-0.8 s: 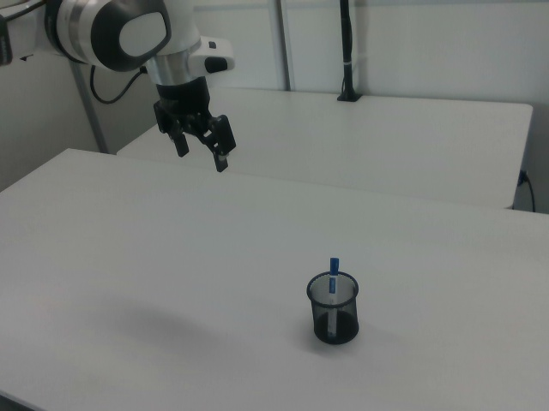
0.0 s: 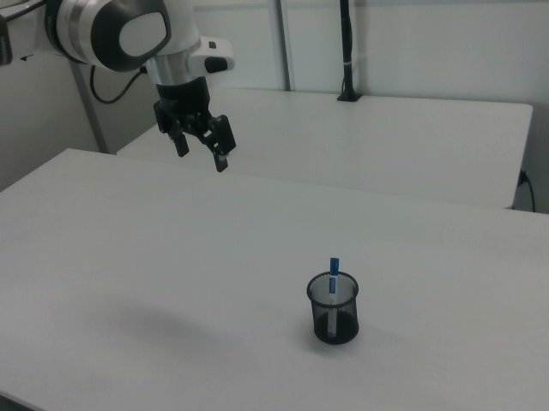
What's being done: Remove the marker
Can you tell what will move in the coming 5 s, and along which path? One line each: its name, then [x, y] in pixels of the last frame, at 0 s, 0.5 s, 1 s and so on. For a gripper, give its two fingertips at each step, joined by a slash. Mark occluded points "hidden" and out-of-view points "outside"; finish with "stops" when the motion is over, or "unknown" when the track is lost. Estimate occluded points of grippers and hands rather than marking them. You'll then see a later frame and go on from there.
blue and white marker: [333, 298] [333, 298] [333, 298] [333, 298] [333, 298] [333, 298] [334, 298] [327, 290] [300, 264] [273, 238] [263, 244]
gripper: [223, 169]/[187, 155] [229, 170]/[193, 156] [258, 178]/[214, 172] [321, 204]/[277, 196] [353, 245]/[313, 235] [357, 262]/[323, 253] [356, 271]/[327, 264] [344, 267]/[336, 265] [344, 243]/[335, 241] [305, 187]/[295, 185] [258, 235]/[249, 233]

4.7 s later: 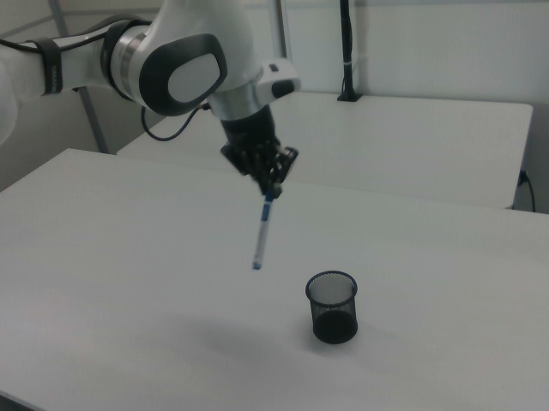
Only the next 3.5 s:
blue and white marker: [263, 229] [262, 253] [261, 276] [260, 295] [260, 298] [259, 301] stops
gripper: [279, 194]/[270, 192] [260, 249]/[252, 246] [277, 270]/[269, 267] [280, 273]/[273, 271] [287, 281]/[265, 275] [286, 249]/[252, 239] [241, 190]/[205, 178] [191, 171]/[157, 155]

